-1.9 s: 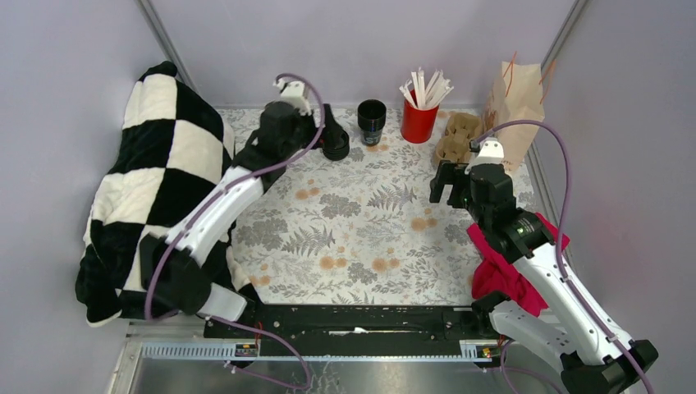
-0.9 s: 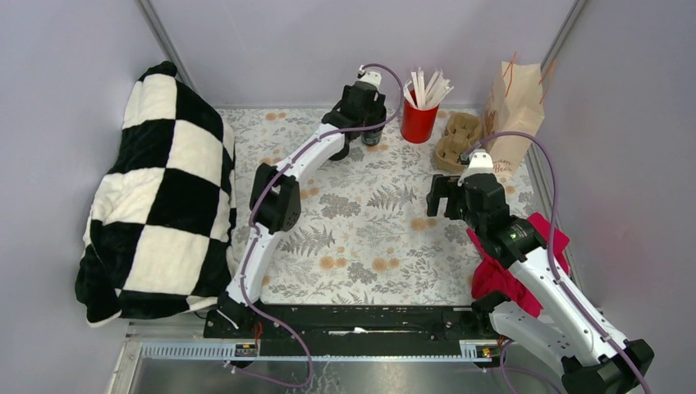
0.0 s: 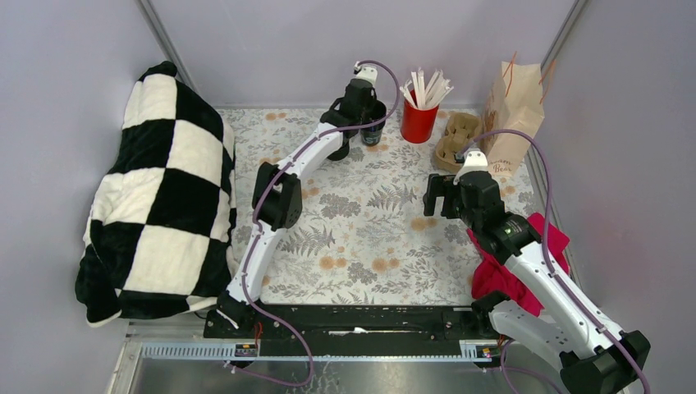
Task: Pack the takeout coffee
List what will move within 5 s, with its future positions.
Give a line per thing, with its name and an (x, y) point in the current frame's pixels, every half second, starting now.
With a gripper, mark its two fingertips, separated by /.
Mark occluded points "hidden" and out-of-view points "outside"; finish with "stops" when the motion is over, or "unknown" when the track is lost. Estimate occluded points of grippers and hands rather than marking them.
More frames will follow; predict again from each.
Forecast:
dark coffee cup: (373, 121) (373, 121) (373, 121) (373, 121) (373, 121) (373, 121) (373, 121) (373, 120) (373, 112) (365, 115) (350, 129)
robot's left gripper: (355, 106)/(362, 107) (357, 105)/(362, 106) (357, 105)/(361, 105) (357, 106)/(360, 107) (355, 106)/(361, 107) (357, 106)/(359, 106) (357, 106)/(358, 106) (358, 106)/(358, 106) (358, 101)/(358, 101) (355, 82)/(355, 82) (330, 90)/(330, 90)

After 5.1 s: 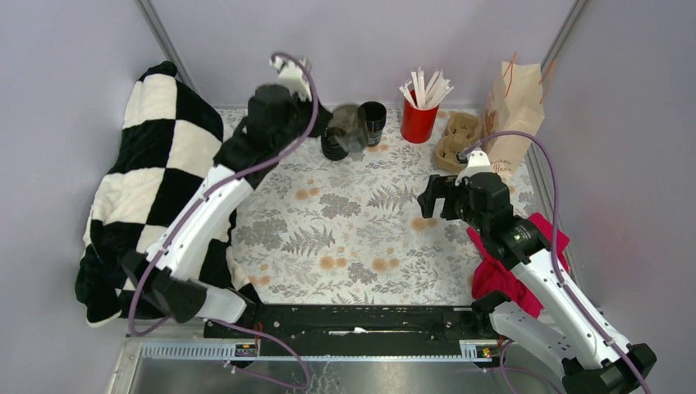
dark coffee cup: (348, 131) (364, 196) (377, 207) (373, 212) (369, 218) stops
robot's left gripper: (331, 114)/(331, 114) (363, 189)/(363, 189) (363, 194)/(363, 194) (342, 185)/(368, 189) (315, 138)/(335, 136) (317, 136)/(327, 136) (318, 137)/(326, 137) stops
robot's right gripper: (419, 197)/(450, 194) (420, 202)/(450, 199) (421, 206)/(451, 204) (421, 207)/(452, 204) (419, 210)/(449, 207) stops

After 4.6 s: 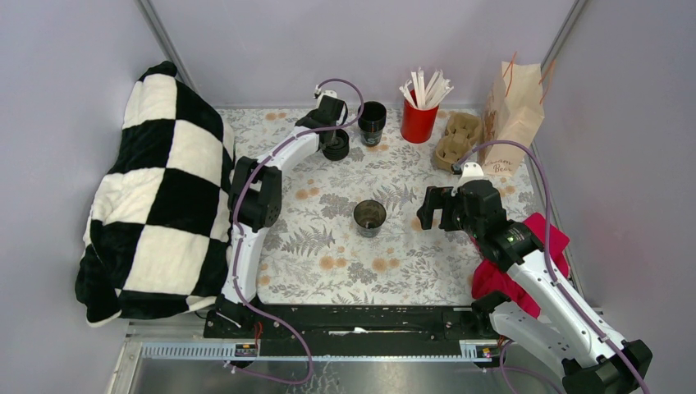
robot's right gripper: (418, 212)/(449, 209) (418, 212)/(449, 209) (418, 212)/(449, 209) (418, 212)/(449, 209) (418, 212)/(449, 209) (389, 189)/(416, 191) (364, 147)/(378, 158) (349, 151)/(359, 162) (345, 147)/(352, 159) stops

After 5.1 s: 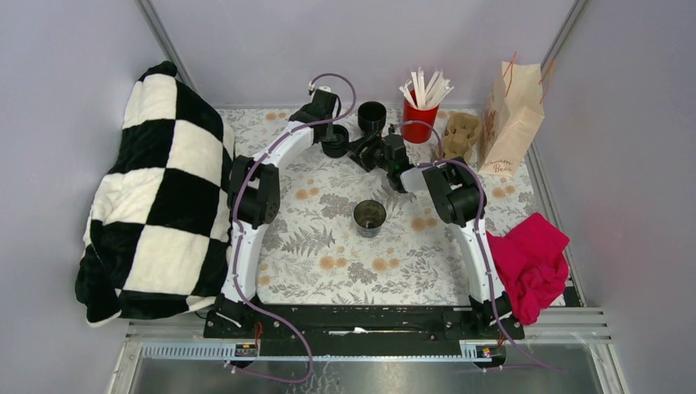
stack of black cups: (372, 124) (372, 124) (372, 124) (372, 124) (370, 121) (370, 121) (371, 122) (375, 123) (386, 128) hidden (391, 144)
robot's left gripper: (320, 137)/(322, 137) (317, 136)/(319, 136) (315, 138)/(317, 137) (315, 138)/(317, 137) (315, 138)/(317, 137) (316, 138)/(318, 138) (316, 139)/(318, 139) (307, 138)/(322, 134) (300, 132)/(321, 126) stops
robot's right gripper: (345, 146)/(352, 156) (343, 145)/(352, 155) (342, 145)/(354, 156) (341, 136)/(352, 145) (333, 131)/(343, 141) (331, 134)/(339, 141) (333, 134)/(339, 139) (334, 137)/(338, 141) (336, 141)/(340, 145) (333, 132)/(338, 135) (335, 124)/(341, 127)

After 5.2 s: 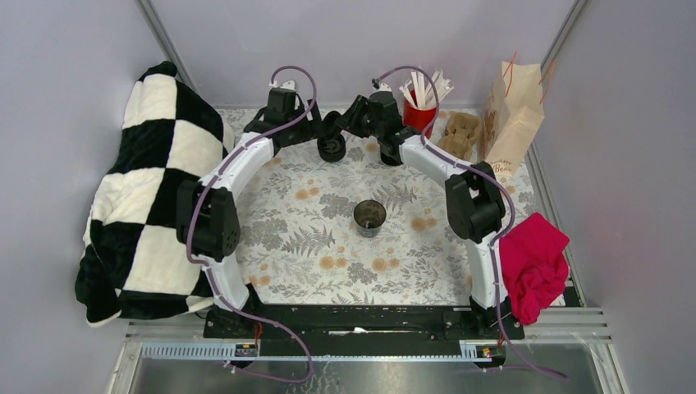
black cup lid: (332, 123) (354, 164) (385, 199) (397, 211) (397, 214) (398, 214) (399, 214) (400, 202) (388, 175) (360, 159) (360, 159)
robot's left gripper: (300, 138)/(324, 130) (306, 152)/(324, 143) (336, 169)/(350, 166) (330, 191)/(350, 187) (325, 192)/(347, 189) (324, 192)/(346, 190) (325, 193)/(347, 190) (325, 193)/(347, 190) (348, 173)/(359, 169) (357, 161)/(355, 158) (358, 166)/(356, 161)
robot's right gripper: (336, 121)/(342, 124) (362, 153)/(367, 154) (377, 174)/(382, 171) (395, 191)/(413, 189) (392, 217)/(406, 213) (382, 217)/(393, 214) (382, 218)/(390, 215) (388, 214)/(390, 213) (374, 172)/(375, 172) (360, 157)/(360, 157) (362, 157)/(361, 157)

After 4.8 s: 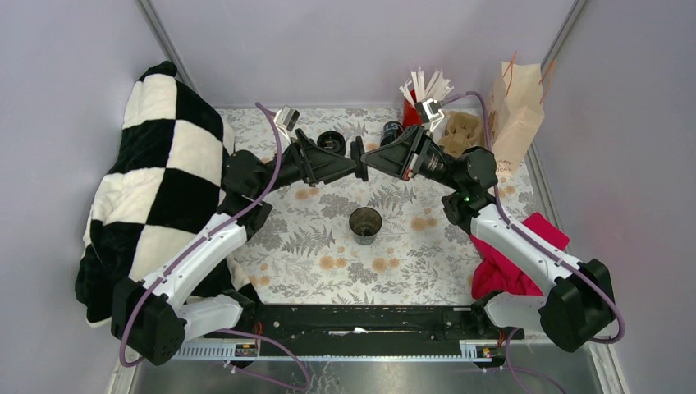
black cup lid: (360, 159) (360, 160) (360, 161) (359, 163) (360, 179) (364, 207) (364, 220) stops
robot's left gripper: (358, 165)/(355, 160) (359, 166)/(357, 161) (361, 167)/(360, 162) (352, 169)/(362, 164) (361, 192)/(384, 199) (350, 201)/(372, 213) (351, 213)/(371, 226) stops
robot's right gripper: (360, 156)/(359, 156) (361, 158)/(360, 158) (359, 159)/(358, 159) (362, 166)/(366, 163) (405, 190)/(433, 186) (410, 212)/(437, 212) (406, 211)/(432, 210) stops

